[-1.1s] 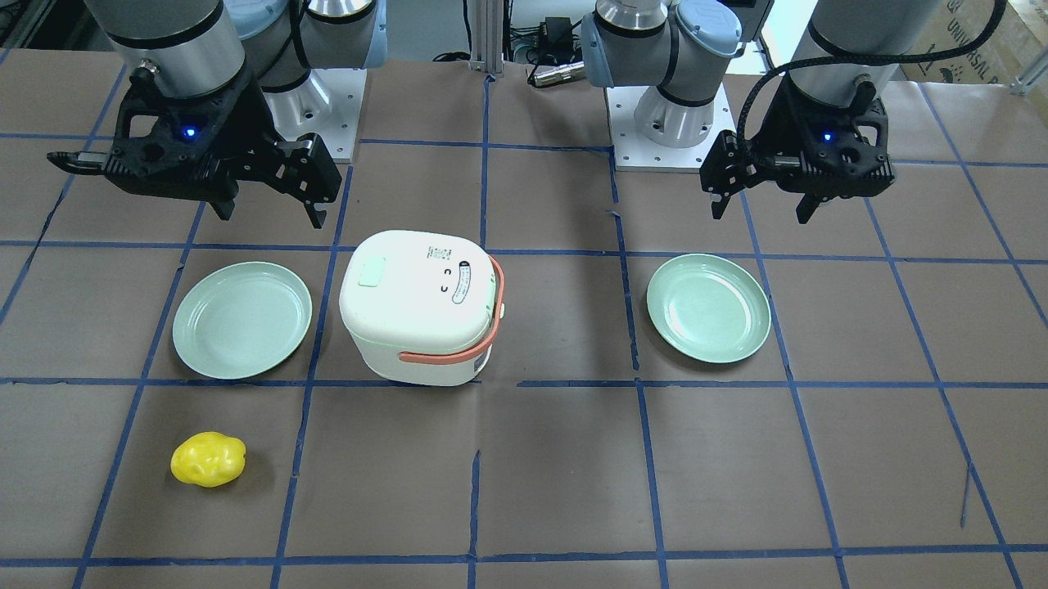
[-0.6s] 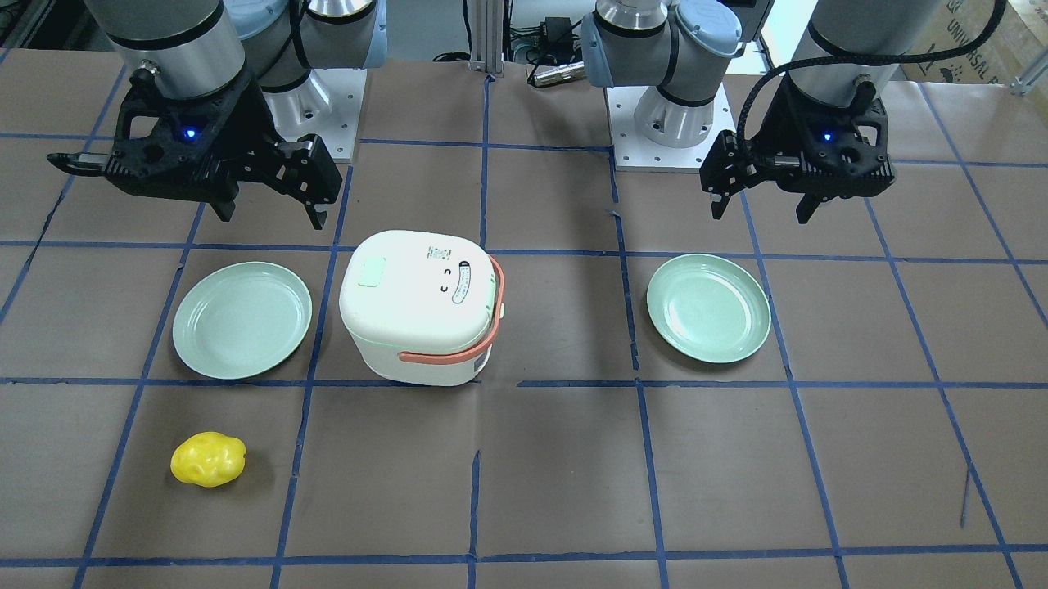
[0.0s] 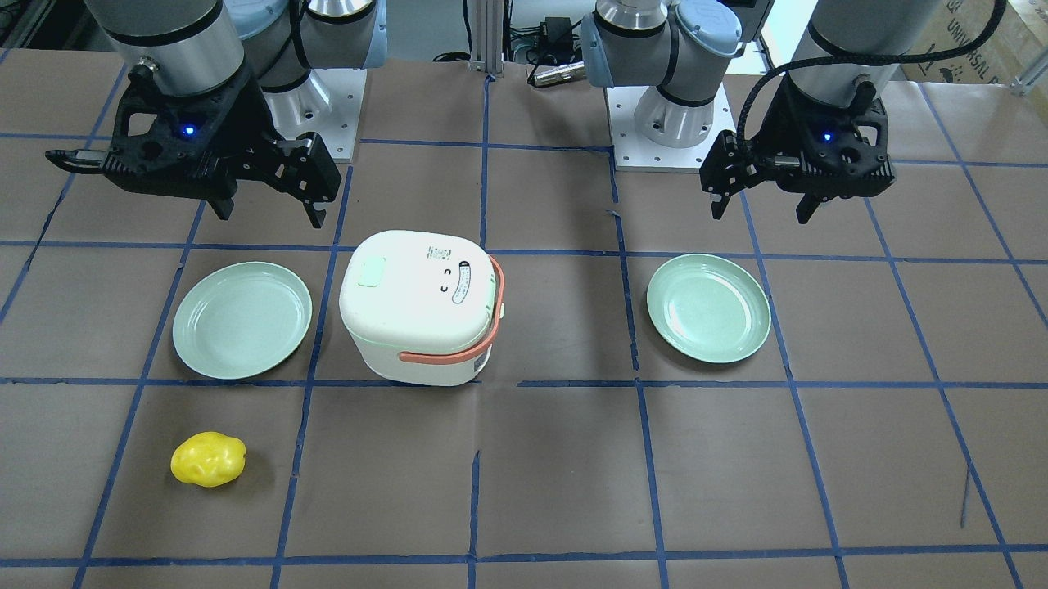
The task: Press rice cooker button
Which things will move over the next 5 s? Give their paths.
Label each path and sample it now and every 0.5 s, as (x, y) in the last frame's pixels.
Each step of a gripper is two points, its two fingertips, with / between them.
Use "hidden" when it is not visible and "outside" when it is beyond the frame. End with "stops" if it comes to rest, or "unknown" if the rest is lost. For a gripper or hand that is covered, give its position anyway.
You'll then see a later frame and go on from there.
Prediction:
robot's right gripper: (318, 219)/(231, 213) (318, 214)/(230, 209) (322, 213)/(235, 207) (344, 218)/(265, 211) (359, 238)/(305, 234) (350, 254)/(348, 254) (361, 265)/(360, 265) (364, 267)/(363, 267) (365, 266)/(365, 266) (367, 271)/(366, 271) (371, 266)/(359, 265)

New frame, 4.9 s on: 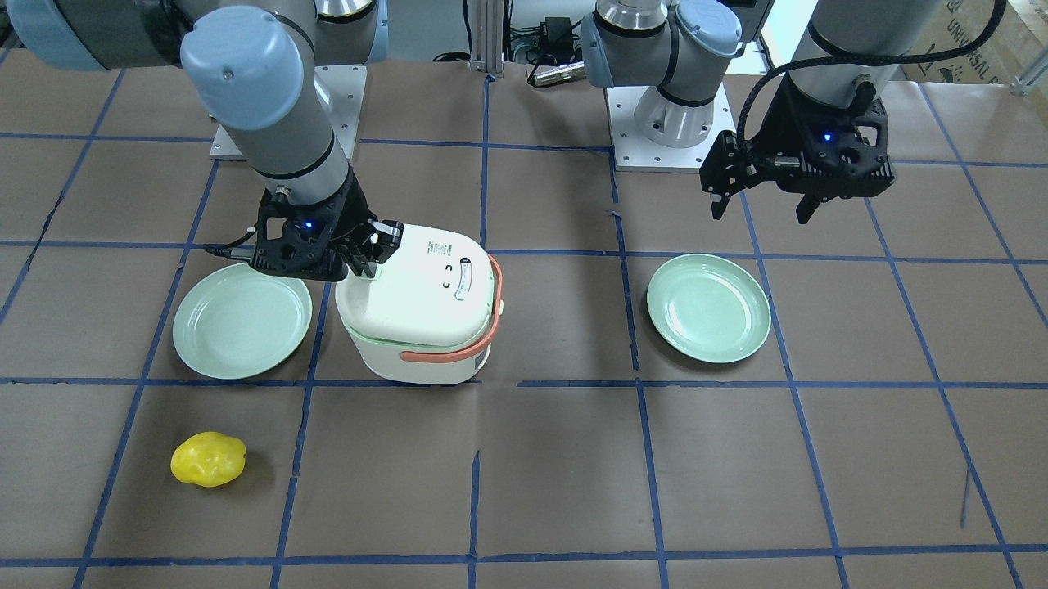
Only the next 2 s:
white rice cooker lid: (416, 285) (440, 270) (464, 256) (477, 249) (477, 249)
robot's right gripper: (369, 269)/(362, 268) (362, 246)/(309, 242) (322, 242)/(233, 240) stops

